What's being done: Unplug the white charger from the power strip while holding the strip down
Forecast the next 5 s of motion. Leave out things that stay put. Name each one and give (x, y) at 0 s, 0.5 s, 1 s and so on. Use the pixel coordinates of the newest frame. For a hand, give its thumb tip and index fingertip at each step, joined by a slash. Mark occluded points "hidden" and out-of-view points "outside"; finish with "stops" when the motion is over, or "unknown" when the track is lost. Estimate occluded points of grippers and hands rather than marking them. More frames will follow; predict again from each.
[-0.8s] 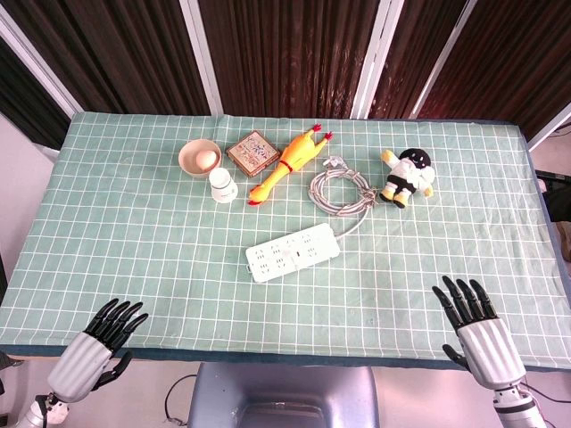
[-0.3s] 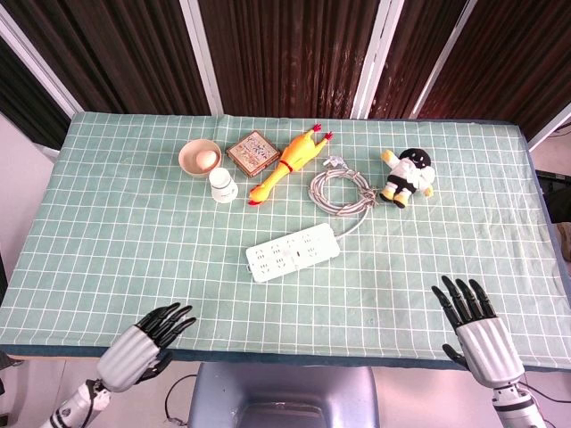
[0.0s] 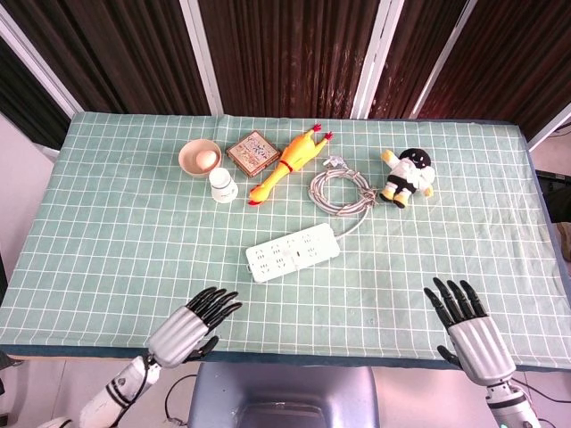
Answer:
left robot hand: (217, 337)/(242, 304) (257, 315)/(280, 284) (270, 300)/(291, 269) (266, 296)/(285, 265) (266, 297)/(285, 267) stops
right robot hand: (439, 347)/(425, 288) (435, 338)/(420, 280) (416, 321)/(398, 264) (380, 302)/(358, 247) (349, 289)/(324, 236) (326, 280)/(302, 234) (309, 273)/(293, 236) (302, 270)/(290, 241) (299, 270)/(286, 245) stops

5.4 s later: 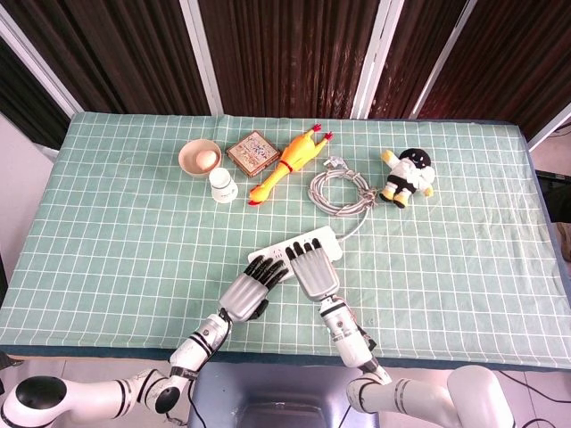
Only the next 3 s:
left robot hand: (267, 300)/(288, 269) (267, 300)/(289, 269) (269, 302)/(291, 271) (271, 302)/(293, 271) (260, 296)/(281, 261) (248, 298)/(268, 263) (244, 297)/(266, 262)
right robot hand: (299, 267)/(287, 249) (299, 266)/(288, 245) (303, 260)/(291, 238) (328, 260)/(318, 239) (368, 274)/(360, 257) (377, 286)/(369, 268) (375, 292)/(354, 261)

